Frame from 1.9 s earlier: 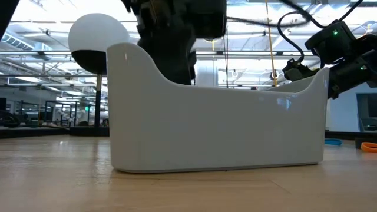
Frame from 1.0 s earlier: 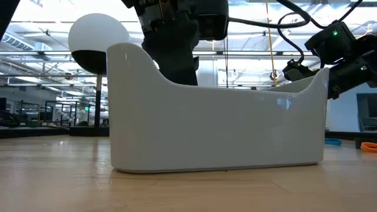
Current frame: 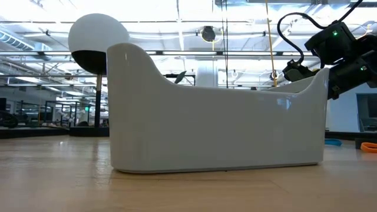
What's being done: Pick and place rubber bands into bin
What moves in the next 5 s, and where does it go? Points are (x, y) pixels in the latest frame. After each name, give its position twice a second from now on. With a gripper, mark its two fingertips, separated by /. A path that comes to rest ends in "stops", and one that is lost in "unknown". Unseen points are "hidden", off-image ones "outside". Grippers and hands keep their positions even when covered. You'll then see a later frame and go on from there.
robot's left gripper: outside outside (100, 22)/(91, 10) (95, 58)/(88, 48) (97, 59)/(90, 51) stops
robot's right gripper: (264, 112)/(266, 115) (264, 112)/(266, 115) (264, 112)/(266, 115) (264, 112)/(266, 115) (258, 96)/(257, 98) (295, 66)/(291, 70) (330, 58)/(323, 64) (343, 78)/(327, 81) (362, 128)/(343, 126) outside/(357, 147) outside/(370, 157)

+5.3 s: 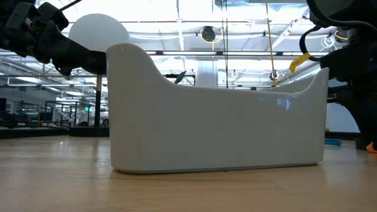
orange rubber band: (373, 148) (306, 78) hidden hidden (212, 6) (217, 63) (219, 78) hidden hidden hidden hidden
robot's right gripper: (374, 158)/(373, 158) (301, 89)/(301, 89) outside outside outside (196, 55)/(196, 55) (201, 73)/(201, 73) (224, 107)/(224, 107) (229, 112)/(226, 112) (230, 110)/(223, 112) (230, 8)/(224, 25)

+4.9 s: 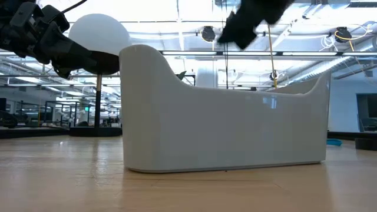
black rubber band: (369, 144) (369, 144) (369, 144) (369, 142) (368, 141) (368, 142) (367, 143) (366, 144) (362, 141) (362, 144) (361, 144)
robot's right gripper: (226, 30)/(218, 44) (292, 5)/(289, 23) (340, 70)/(344, 74) (376, 132)/outside outside outside (356, 133)/(362, 139) (356, 143)/(363, 148) (344, 137)/(347, 143) (353, 148)/(355, 151) (347, 149)/(348, 150)

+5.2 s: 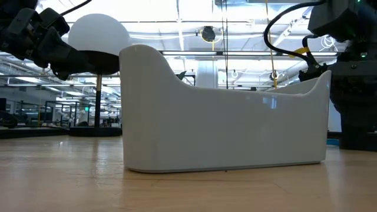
black rubber band: (361, 144) (335, 118) (291, 48) (273, 2) (249, 5) (231, 27) (224, 69) (221, 89) hidden hidden hidden
robot's right gripper: (347, 149)/(347, 149) (329, 134)/(329, 134) (262, 17)/(262, 17) outside outside outside (207, 55)/(207, 55) (230, 101)/(230, 101) (235, 89)/(231, 96) outside outside

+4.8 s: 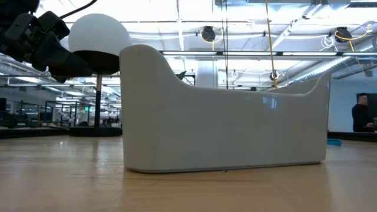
robot's right gripper: outside (282, 50)/(280, 56) (304, 115)/(306, 116) (302, 117)/(306, 118) (303, 118)/(308, 119) (304, 120)/(308, 121) (323, 148)/(325, 148) (322, 148)/(322, 148) (252, 59)/(252, 59) outside outside

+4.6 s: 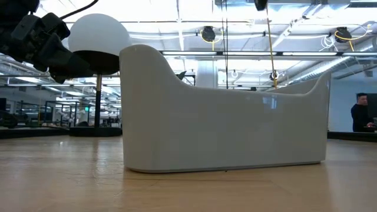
robot's right gripper: outside (211, 6)/(211, 6) (222, 83)/(222, 83) (226, 114)/(226, 114) (227, 113)/(225, 115) (223, 35)/(221, 42) outside (246, 33)/(247, 34) (265, 97)/(271, 97) (261, 93)/(266, 98) (261, 90)/(266, 92)

